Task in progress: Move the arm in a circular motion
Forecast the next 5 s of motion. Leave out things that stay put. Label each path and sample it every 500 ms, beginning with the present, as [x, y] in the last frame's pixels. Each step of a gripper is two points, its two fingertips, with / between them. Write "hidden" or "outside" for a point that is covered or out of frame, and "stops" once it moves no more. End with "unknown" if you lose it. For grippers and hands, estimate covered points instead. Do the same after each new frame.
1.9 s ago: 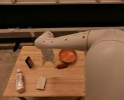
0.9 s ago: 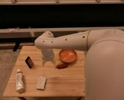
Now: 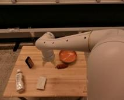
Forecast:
robot's right gripper: [44, 65]/[56, 65] [44, 65]/[56, 64] [44, 65]/[56, 64] [44, 65]/[56, 64] [44, 64]/[56, 64] [44, 64]/[56, 64] [44, 64]/[57, 64] [45, 64]/[57, 65] [46, 65]/[59, 65] [48, 65]/[60, 66] [50, 65]/[62, 66]

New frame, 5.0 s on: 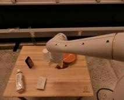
robot's right gripper: [50, 65]/[62, 66] [51, 64]/[64, 65] [54, 63]/[66, 65] [54, 62]/[67, 64] [54, 62]/[66, 63] [56, 61]/[68, 62] [57, 60]/[69, 61] [60, 59]/[72, 60] [60, 57]/[72, 57] [56, 54]/[67, 54] [57, 53]/[68, 53]

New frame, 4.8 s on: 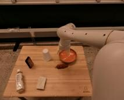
robot's right gripper: [57, 53]/[68, 53] [53, 52]/[63, 52] [45, 51]/[56, 50] [41, 52]/[52, 50] [37, 54]/[48, 52] [35, 58]/[47, 54] [38, 61]/[50, 58] [37, 64]/[49, 60] [37, 66]/[50, 62] [39, 69]/[52, 65] [40, 68]/[53, 64]

